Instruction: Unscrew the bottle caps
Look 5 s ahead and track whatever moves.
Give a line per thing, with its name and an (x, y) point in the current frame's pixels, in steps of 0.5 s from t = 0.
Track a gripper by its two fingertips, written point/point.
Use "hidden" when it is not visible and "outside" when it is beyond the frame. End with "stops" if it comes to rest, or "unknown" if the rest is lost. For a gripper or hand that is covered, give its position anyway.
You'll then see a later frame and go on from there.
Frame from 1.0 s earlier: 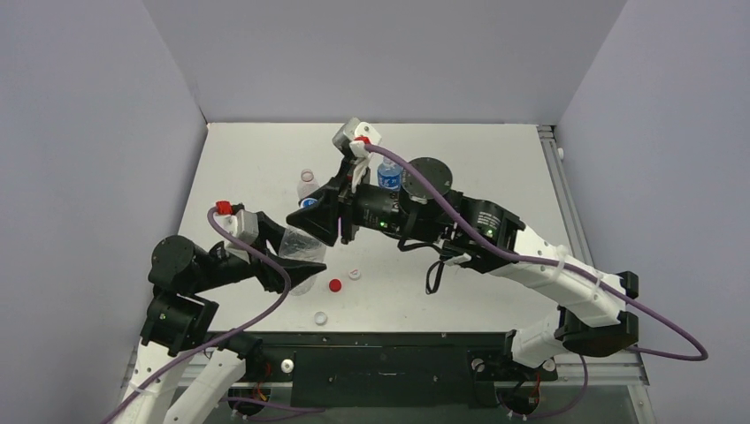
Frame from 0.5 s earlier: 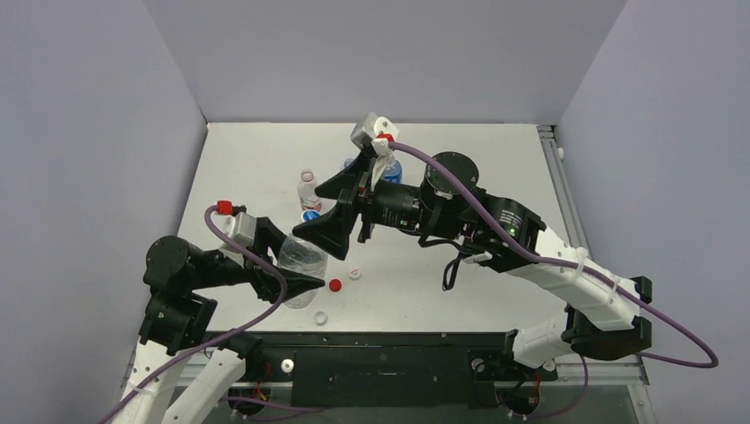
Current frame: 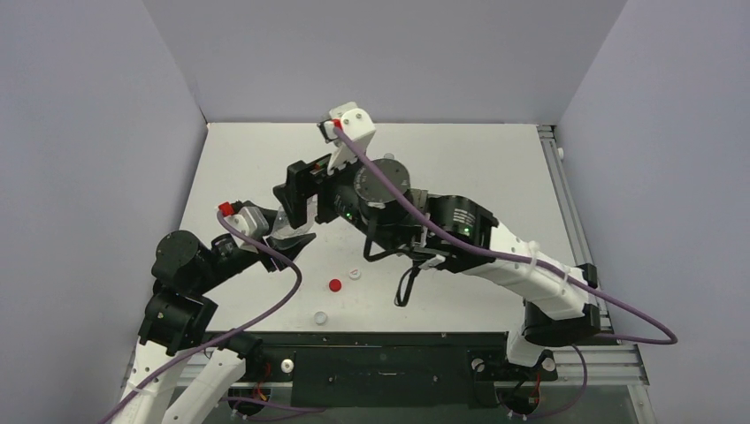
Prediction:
clear unlabeled plastic bottle: (289, 230) (289, 231) (308, 265) (292, 231) (280, 218) (288, 223) (304, 232) (306, 255) (302, 253) (310, 248) (317, 243)
blue bottle cap: hidden hidden (322, 218) (304, 196) hidden hidden (321, 187) (402, 151) hidden hidden hidden
robot's left gripper: (306, 217)/(315, 232) (309, 223)/(317, 237) (331, 267)/(329, 283) (314, 224)/(321, 240) (294, 204)/(306, 217) (296, 204)/(308, 217) (322, 234)/(327, 250) (327, 256)/(328, 273) (322, 252)/(326, 269) (327, 254)/(331, 269) (331, 249)/(335, 263)
robot's right gripper: (276, 189)/(310, 173) (289, 194)/(299, 189) (303, 230)/(306, 220) (308, 183)/(344, 166) (274, 185)/(302, 175) (288, 178)/(301, 174) (312, 196)/(319, 188) (394, 155)/(401, 151) (443, 217)/(450, 218) (437, 230)/(443, 232) (429, 234)/(450, 242)

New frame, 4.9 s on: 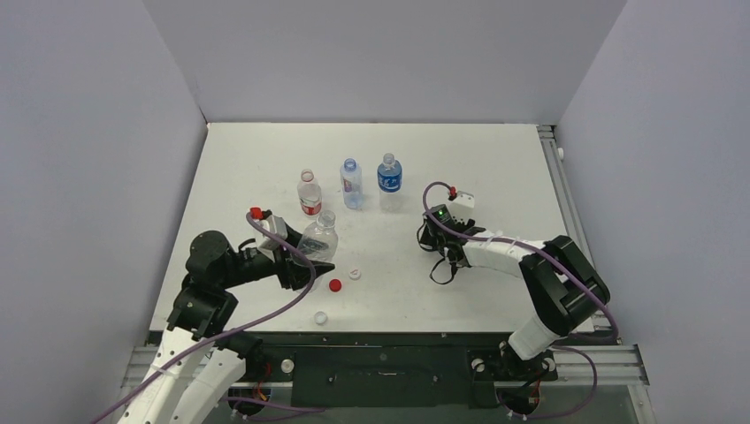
clear unlabeled plastic bottle: (316, 244) (318, 239) (318, 240) (333, 242) (382, 231) (398, 232) (400, 237) stops
robot's left gripper: (331, 250)/(335, 263) (333, 245)/(337, 258) (333, 245)/(338, 257) (329, 237)/(341, 271) (312, 234)/(332, 260) (302, 234)/(326, 257) (299, 234)/(324, 256) (291, 228)/(319, 248) (251, 220)/(282, 227) (256, 227)/(285, 235) (255, 216)/(284, 222)
robot's right gripper: (431, 236)/(449, 243) (372, 170)/(400, 170) (308, 216)/(330, 202) (323, 211)/(331, 207) (394, 195)/(403, 193) (393, 206)/(402, 204) (387, 208)/(405, 205) (397, 198)/(427, 196) (498, 190)/(526, 203) (523, 203)/(550, 218) (519, 208)/(545, 223)

